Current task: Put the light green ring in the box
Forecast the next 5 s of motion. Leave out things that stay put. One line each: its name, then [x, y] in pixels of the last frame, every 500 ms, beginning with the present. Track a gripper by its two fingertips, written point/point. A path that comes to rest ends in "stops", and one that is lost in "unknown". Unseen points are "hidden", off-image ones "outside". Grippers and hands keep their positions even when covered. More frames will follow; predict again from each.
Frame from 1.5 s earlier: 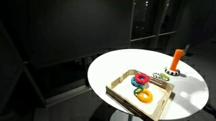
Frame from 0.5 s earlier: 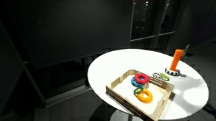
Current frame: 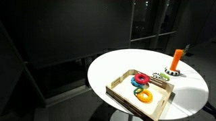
gripper: outside [214, 42]/[199, 43] [198, 49]/[183, 50] [198, 50]/[183, 50] [187, 53]/[174, 54] [178, 60]/[166, 60] [172, 66]/[160, 67] [168, 71]/[157, 72] [167, 74]/[156, 75] [164, 75]/[158, 75] [161, 74]/[159, 74]

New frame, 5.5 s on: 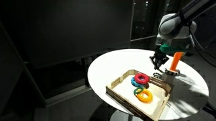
light green ring: [160, 71] [157, 69] [155, 67] [152, 66] [147, 71] [143, 75] stops
gripper: [157, 69]/[155, 69] [153, 64]/[151, 64] [153, 64]/[151, 64] [150, 65]/[148, 65] [144, 69]/[142, 69] [142, 74]/[140, 75] [142, 75]/[138, 77] [144, 71]/[135, 75] [149, 67]/[141, 71] [159, 61]/[151, 64] [165, 52]/[157, 54]

